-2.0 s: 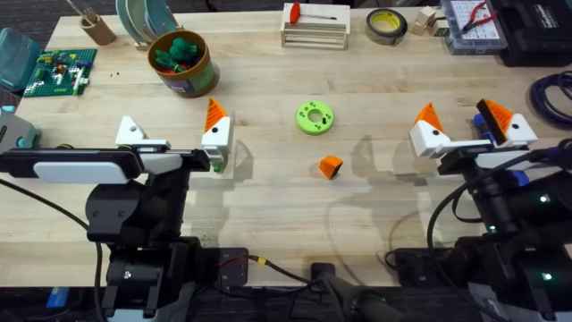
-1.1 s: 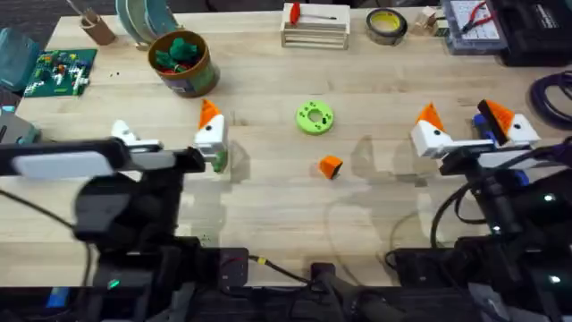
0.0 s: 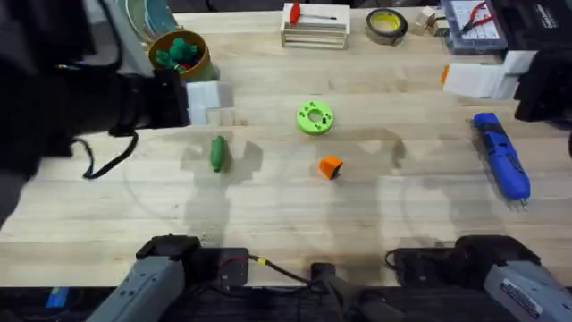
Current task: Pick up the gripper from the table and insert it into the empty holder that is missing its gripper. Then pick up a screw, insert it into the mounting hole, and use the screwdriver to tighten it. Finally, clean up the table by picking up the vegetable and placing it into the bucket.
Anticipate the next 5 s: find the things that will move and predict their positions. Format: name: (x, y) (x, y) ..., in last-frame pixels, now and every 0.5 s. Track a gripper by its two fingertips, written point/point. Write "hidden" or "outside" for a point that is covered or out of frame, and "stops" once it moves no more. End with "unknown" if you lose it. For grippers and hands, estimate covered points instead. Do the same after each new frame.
left gripper: (207, 116)/(223, 97) (186, 140)/(238, 136) (197, 115)/(232, 84) (208, 91)/(226, 32) (207, 69)/(226, 4) (211, 68)/(233, 0) (217, 73)/(249, 2) (196, 65)/(270, 52) (186, 71)/(281, 97) (198, 92)/(284, 116) (209, 113)/(286, 136)

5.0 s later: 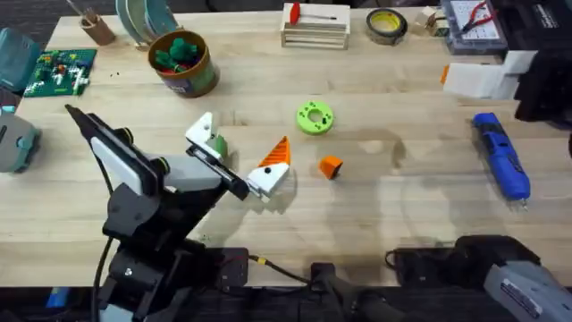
left gripper: (209, 113)/(286, 136) (210, 113)/(287, 136) (223, 116)/(296, 149) (242, 126)/(306, 175) (262, 138)/(316, 203) (265, 140)/(318, 208) stops
right gripper: (442, 73)/(472, 75) (442, 73)/(472, 75) (442, 73)/(472, 75) (442, 73)/(472, 75) (442, 73)/(472, 75) (432, 90)/(463, 91) (366, 160)/(401, 155) (330, 183)/(365, 169) (321, 182)/(356, 165) (319, 181)/(349, 162) (326, 175)/(341, 163)

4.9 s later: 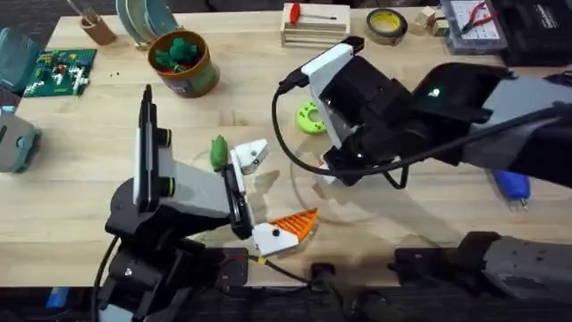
orange gripper fingertip: (331, 167) (333, 168) (331, 142) (327, 119) (290, 146) (276, 155) (272, 159) (273, 157) (272, 151) (270, 145) (256, 140)
left gripper: (265, 140)/(317, 208) (265, 140)/(317, 208) (265, 140)/(317, 208) (265, 140)/(317, 208) (264, 138)/(317, 204) (261, 136)/(317, 201) (260, 135)/(316, 200) (260, 134)/(316, 199) (258, 132)/(315, 196) (254, 129)/(314, 191) (241, 122)/(307, 174)
right gripper: (324, 176)/(341, 163) (332, 172)/(339, 165) (326, 142)/(333, 142) (319, 116)/(325, 122) (287, 141)/(291, 148) (277, 148)/(283, 156) (274, 151)/(280, 160) (275, 148)/(281, 157) (274, 143)/(280, 152) (271, 136)/(278, 147) (257, 131)/(262, 142)

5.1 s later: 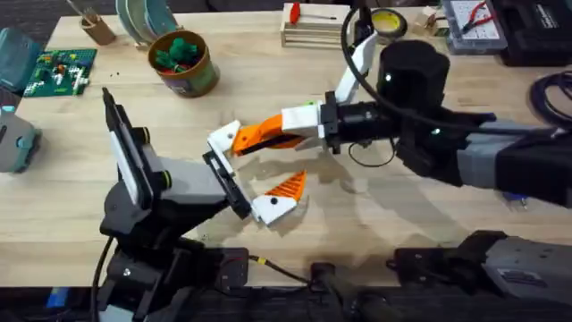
orange gripper fingertip: (253, 139) (249, 139) (248, 138) (247, 138) (247, 138) (245, 137) (247, 138) (260, 147) stops
left gripper: (238, 121)/(305, 170) (237, 121)/(304, 169) (238, 122)/(304, 170) (238, 122)/(305, 170) (238, 121)/(305, 171) (236, 120)/(304, 168) (239, 121)/(305, 171) (265, 132)/(315, 194) (276, 138)/(315, 196) (287, 144)/(315, 198) (291, 147)/(316, 199)
right gripper: (253, 131)/(258, 141) (249, 131)/(255, 141) (240, 132)/(247, 142) (239, 131)/(246, 140) (239, 131)/(246, 140) (237, 130)/(244, 140) (239, 131)/(246, 140) (242, 148)/(249, 156) (253, 121)/(264, 132) (263, 95)/(278, 108) (281, 91)/(300, 101)

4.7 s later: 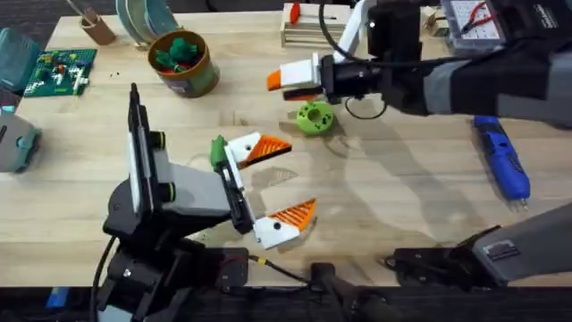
right gripper: (267, 84)/(284, 98) (290, 96)/(310, 102) (312, 108)/(336, 107) (312, 128)/(337, 117) (311, 130)/(335, 114) (311, 130)/(334, 112) (315, 127)/(331, 114) (320, 123)/(327, 118) (322, 123)/(326, 119) (322, 123)/(326, 119) (331, 111)/(336, 107)

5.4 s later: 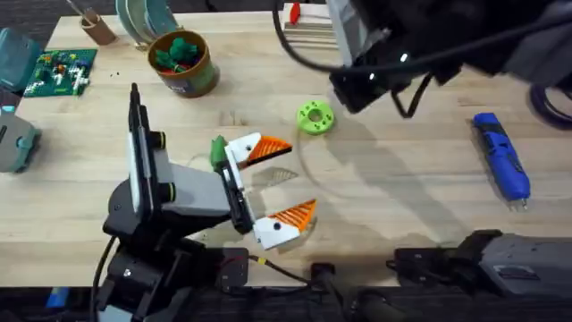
right gripper: (345, 93)/(349, 89) (301, 100)/(305, 97) (261, 111)/(266, 108) (244, 132)/(249, 129) (245, 137)/(249, 135) (245, 143)/(249, 141) (246, 148)/(250, 146) stops

